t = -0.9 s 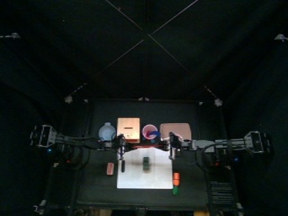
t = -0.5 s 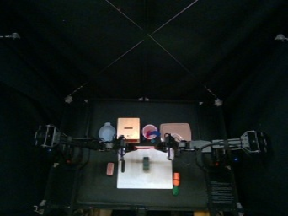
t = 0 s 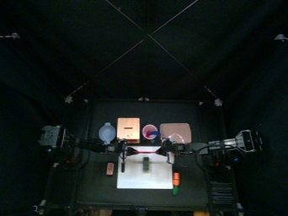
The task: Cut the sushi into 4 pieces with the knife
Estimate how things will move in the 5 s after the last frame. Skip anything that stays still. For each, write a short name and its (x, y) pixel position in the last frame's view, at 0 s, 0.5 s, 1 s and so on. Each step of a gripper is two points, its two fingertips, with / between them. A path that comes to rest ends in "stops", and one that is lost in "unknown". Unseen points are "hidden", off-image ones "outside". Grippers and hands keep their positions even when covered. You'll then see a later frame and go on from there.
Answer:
red knife: (146, 152) (146, 155) (146, 157) (146, 158) (146, 159) (146, 160) (146, 161) (146, 156) (146, 158) (146, 161) (146, 163)
left gripper: (137, 153)/(137, 152) (138, 156)/(138, 154) (138, 158)/(138, 156) (138, 159)/(138, 157) (138, 159)/(138, 157) (138, 161)/(138, 159) (138, 161)/(138, 160) (139, 157)/(139, 155) (138, 158)/(138, 157) (138, 161)/(138, 159) (139, 163)/(139, 161)
right gripper: (155, 152)/(155, 153) (155, 154)/(155, 156) (155, 156)/(155, 158) (155, 157)/(155, 159) (155, 157)/(155, 159) (155, 159)/(155, 161) (154, 160)/(154, 161) (154, 155)/(154, 157) (155, 156)/(155, 158) (155, 160)/(155, 162) (155, 162)/(155, 164)

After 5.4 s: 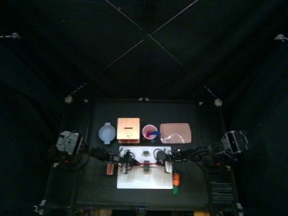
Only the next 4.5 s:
red knife: (146, 164) (146, 165) (146, 163) (146, 162) (146, 163) (146, 166) (146, 167) (146, 168) (146, 171) (146, 171)
left gripper: (139, 164)/(139, 162) (139, 165)/(139, 164) (139, 163)/(139, 162) (140, 162)/(140, 160) (140, 164)/(140, 162) (140, 167)/(140, 165) (140, 167)/(140, 166) (139, 168)/(139, 167) (139, 171)/(139, 169) (139, 171)/(139, 170)
right gripper: (155, 163)/(155, 165) (155, 164)/(155, 166) (155, 162)/(155, 164) (155, 161)/(155, 163) (155, 162)/(155, 164) (155, 165)/(155, 166) (155, 166)/(155, 167) (155, 167)/(155, 169) (155, 170)/(155, 171) (155, 170)/(155, 172)

